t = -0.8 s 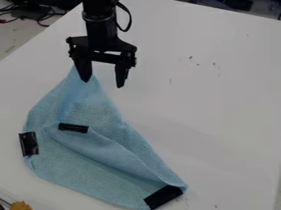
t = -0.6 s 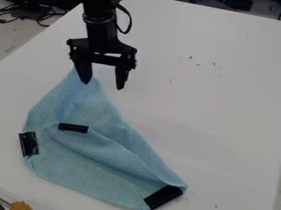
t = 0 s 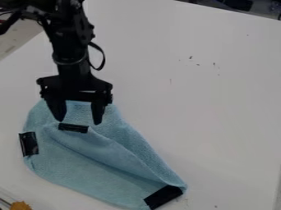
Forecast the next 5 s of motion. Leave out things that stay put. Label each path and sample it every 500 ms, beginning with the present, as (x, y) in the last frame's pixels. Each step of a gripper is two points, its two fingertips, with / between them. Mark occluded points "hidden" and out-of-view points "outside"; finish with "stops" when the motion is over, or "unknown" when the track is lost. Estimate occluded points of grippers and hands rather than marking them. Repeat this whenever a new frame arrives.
black robot gripper: (60, 121)/(97, 125) (59, 125)/(93, 128) (50, 131)/(83, 134) (42, 134)/(75, 137) (39, 138)/(73, 140) (41, 148)/(75, 149) (37, 163)/(72, 162) (37, 169)/(67, 166) (42, 165)/(56, 163) (44, 165)/(55, 163) (42, 171)/(71, 166)

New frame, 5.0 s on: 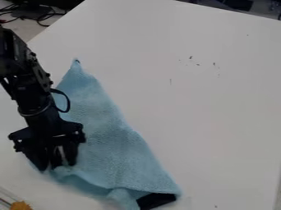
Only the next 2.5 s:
light blue cloth with black taped corners: (93, 143) (93, 143) (92, 143) (93, 143) (97, 143) (100, 142)
black robot gripper: (42, 171)/(71, 166) (39, 164)/(74, 162) (39, 160)/(74, 160) (47, 159)/(73, 158) (54, 146)/(69, 144) (60, 135)/(66, 134)

